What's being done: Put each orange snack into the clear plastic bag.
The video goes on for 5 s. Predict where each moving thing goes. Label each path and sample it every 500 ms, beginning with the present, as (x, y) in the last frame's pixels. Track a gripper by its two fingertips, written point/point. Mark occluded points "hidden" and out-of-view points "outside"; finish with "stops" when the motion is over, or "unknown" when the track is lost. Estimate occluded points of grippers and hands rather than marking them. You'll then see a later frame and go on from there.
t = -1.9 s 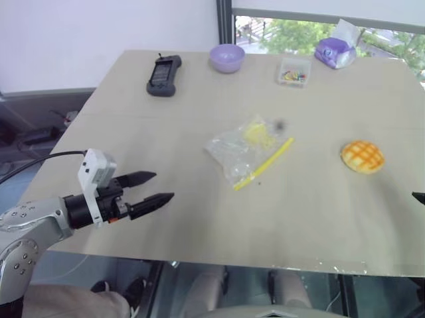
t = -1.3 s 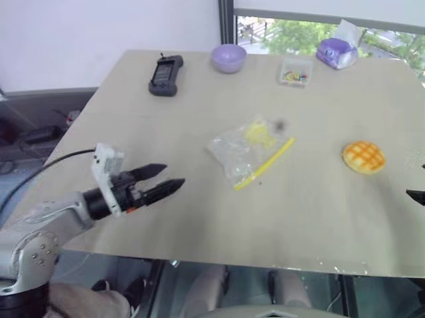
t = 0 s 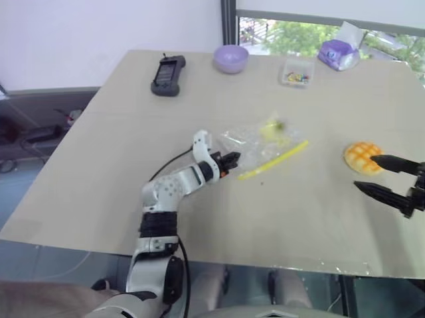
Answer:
clear plastic bag with yellow zipper: (262, 145) (278, 133) (274, 138) (271, 140) (267, 141) (261, 142) (249, 140) (244, 138) (244, 139) (244, 139) (246, 134)
left gripper: (238, 154)/(241, 155) (252, 130)/(255, 131) (250, 133)/(252, 134) (252, 134)/(254, 136) (245, 136)/(249, 138) (227, 142)/(240, 149) (239, 148)/(249, 166) (239, 151)/(247, 168) (238, 153)/(243, 165) (237, 154)/(239, 160) (233, 151)/(235, 154)
right gripper: (370, 158)/(353, 182) (325, 140)/(309, 168) (338, 124)/(319, 152) (308, 134)/(300, 156) (303, 141)/(305, 148) (297, 138)/(299, 143) (284, 140)/(284, 144) (280, 138)/(280, 142) (280, 137)/(280, 141) (280, 136)/(280, 141) (281, 132)/(278, 146)

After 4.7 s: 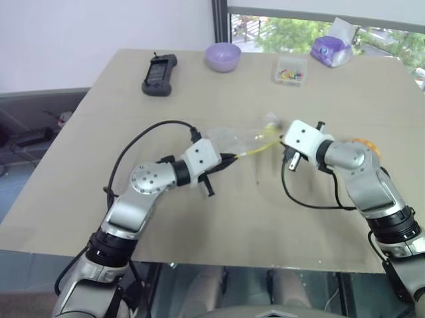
clear plastic bag with yellow zipper: (244, 138) (247, 133) (251, 133) (254, 135) stops
right gripper: (280, 136)/(280, 141) (285, 130)/(278, 151) (289, 117)/(276, 150) (277, 120)/(268, 141) (262, 136)/(260, 142) (259, 144)/(258, 147) (258, 144)/(258, 147) (258, 142)/(257, 145) (260, 143)/(259, 146) stops

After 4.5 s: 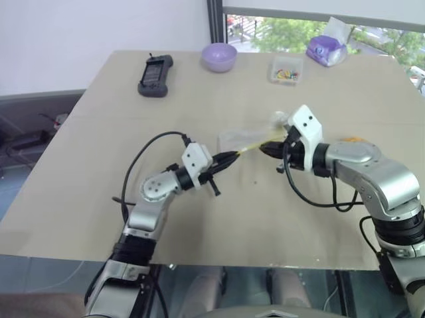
clear plastic bag with yellow zipper: (257, 135) (257, 136) (257, 136) (257, 137) (255, 138) (253, 138) (252, 142) (252, 141) (251, 136) (249, 131) (251, 131)
left gripper: (238, 152)/(240, 154) (239, 153)/(240, 155) (240, 153)/(241, 156) (240, 154)/(241, 157) (241, 156)/(243, 158) (244, 158)/(246, 160) (248, 158)/(249, 160) (247, 157)/(248, 159) (242, 153)/(244, 155) (237, 148)/(239, 151) (238, 148)/(239, 150)
right gripper: (260, 146)/(259, 148) (259, 146)/(258, 148) (258, 146)/(257, 148) (258, 147)/(257, 149) (260, 145)/(259, 148) (266, 142)/(264, 146) (271, 146)/(269, 150) (279, 133)/(265, 157) (297, 117)/(279, 144) (338, 120)/(315, 137) (343, 138)/(330, 145)

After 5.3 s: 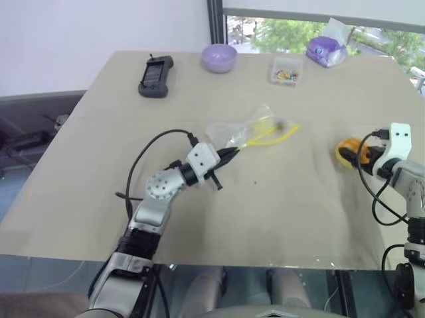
clear plastic bag with yellow zipper: (252, 131) (253, 130) (255, 129) (254, 131) (253, 134) (251, 138) (255, 137) (253, 136) (250, 138) (265, 139) (267, 140)
round orange bun: (354, 154) (339, 148) (320, 141) (302, 139) (291, 142) (280, 145) (279, 140) (270, 135) (262, 137) (279, 142) (279, 142)
left gripper: (238, 148)/(240, 150) (239, 148)/(240, 150) (239, 147)/(240, 150) (241, 148)/(242, 151) (246, 151)/(247, 154) (251, 154)/(252, 156) (254, 157)/(256, 160) (262, 157)/(264, 160) (265, 157)/(266, 160) (262, 146)/(263, 149) (259, 144)/(260, 146)
right gripper: (346, 148)/(339, 150) (334, 143)/(327, 147) (320, 135)/(312, 142) (305, 133)/(298, 141) (295, 135)/(288, 144) (284, 137)/(279, 147) (283, 134)/(277, 143) (274, 129)/(267, 136) (272, 129)/(256, 140) (294, 130)/(280, 143) (315, 130)/(303, 151)

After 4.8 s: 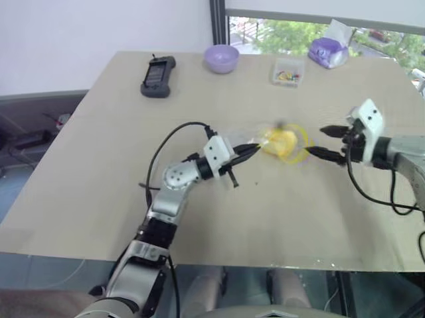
clear plastic bag with yellow zipper: (267, 140) (267, 140) (267, 139) (276, 130) (287, 118) (292, 112) (292, 113) (286, 117) (281, 131) (282, 129) (281, 133)
round orange bun: (280, 142) (279, 142) (278, 140) (282, 131) (292, 118) (296, 113) (294, 117) (292, 118) (286, 130) (282, 129) (283, 134)
left gripper: (259, 144)/(260, 146) (259, 143)/(260, 146) (258, 143)/(260, 146) (256, 134)/(258, 137) (253, 119)/(255, 121) (254, 107)/(256, 109) (256, 105)/(258, 107) (249, 115)/(250, 117) (245, 133)/(246, 136) (246, 119)/(247, 122) (246, 130)/(248, 133)
right gripper: (319, 130)/(305, 148) (309, 131)/(301, 154) (302, 137)/(300, 150) (308, 125)/(307, 129) (321, 106)/(320, 109) (328, 101)/(327, 105) (325, 104)/(325, 108) (323, 117)/(322, 121) (320, 135)/(319, 140) (322, 128)/(321, 133) (323, 136)/(322, 142)

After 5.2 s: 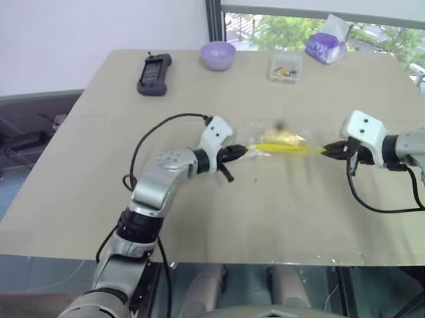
clear plastic bag with yellow zipper: (280, 140) (286, 143) (284, 152) (283, 152) (281, 152) (280, 151) (262, 144) stops
round orange bun: (283, 142) (283, 144) (281, 153) (280, 154) (279, 153) (278, 152) (265, 146) stops
left gripper: (246, 147)/(248, 150) (259, 137)/(261, 140) (262, 142)/(263, 145) (260, 144)/(261, 146) (258, 144)/(259, 146) (253, 143)/(255, 146) (228, 130)/(230, 133) (229, 131)/(232, 134) (226, 126)/(236, 135) (226, 128)/(235, 137) (225, 131)/(235, 140)
right gripper: (323, 147)/(321, 153) (310, 130)/(305, 145) (276, 129)/(274, 147) (264, 134)/(264, 150) (265, 140)/(265, 145) (272, 141)/(272, 146) (297, 139)/(296, 144) (307, 133)/(305, 142) (309, 129)/(304, 147) (304, 134)/(301, 141) (302, 135)/(300, 140)

